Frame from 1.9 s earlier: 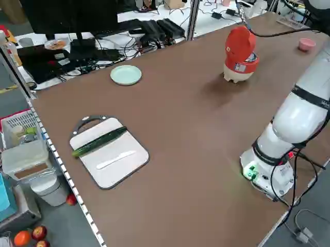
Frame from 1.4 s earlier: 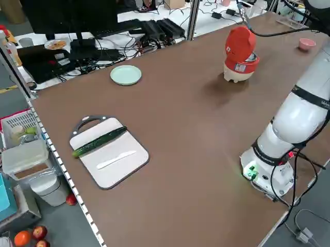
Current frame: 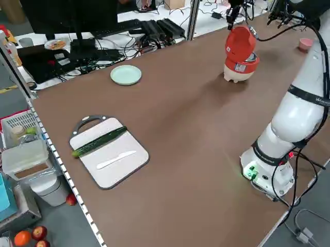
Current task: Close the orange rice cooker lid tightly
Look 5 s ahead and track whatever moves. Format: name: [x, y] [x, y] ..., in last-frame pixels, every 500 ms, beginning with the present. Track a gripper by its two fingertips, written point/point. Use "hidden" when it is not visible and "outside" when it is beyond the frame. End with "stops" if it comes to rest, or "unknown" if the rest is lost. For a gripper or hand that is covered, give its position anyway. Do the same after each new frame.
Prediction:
orange rice cooker lid: [240, 44] [241, 44] [243, 48] [245, 52] stops
left gripper: [229, 29]/[231, 28] [241, 33]/[243, 32] [242, 41]/[244, 39] [244, 48]/[246, 47] [243, 45]/[245, 43] [241, 38]/[243, 36] [239, 31]/[241, 30] [217, 21]/[219, 20] [199, 16]/[201, 15] [185, 12]/[187, 11] outside
right gripper: [268, 25]/[278, 28] [257, 45]/[268, 48] [255, 51]/[265, 55] [252, 58]/[262, 62] [251, 59]/[260, 64] stops

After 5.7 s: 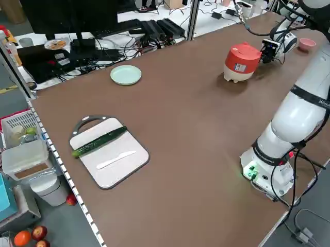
right gripper: [251, 60]/[258, 64] [253, 61]/[257, 63] [254, 62]/[256, 63] [254, 62]/[256, 63] [254, 62]/[256, 63] [252, 60]/[257, 63] [251, 59]/[258, 63] [248, 53]/[257, 58] [245, 45]/[255, 50] [245, 35]/[256, 38] [246, 26]/[257, 28]

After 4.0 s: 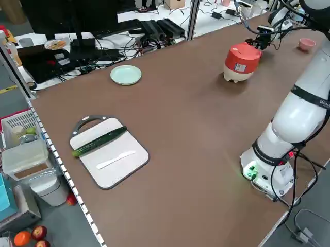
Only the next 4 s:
right gripper: [245, 45]/[255, 50] [245, 35]/[256, 38] [246, 26]/[257, 28] [246, 17]/[257, 20] outside outside outside outside outside

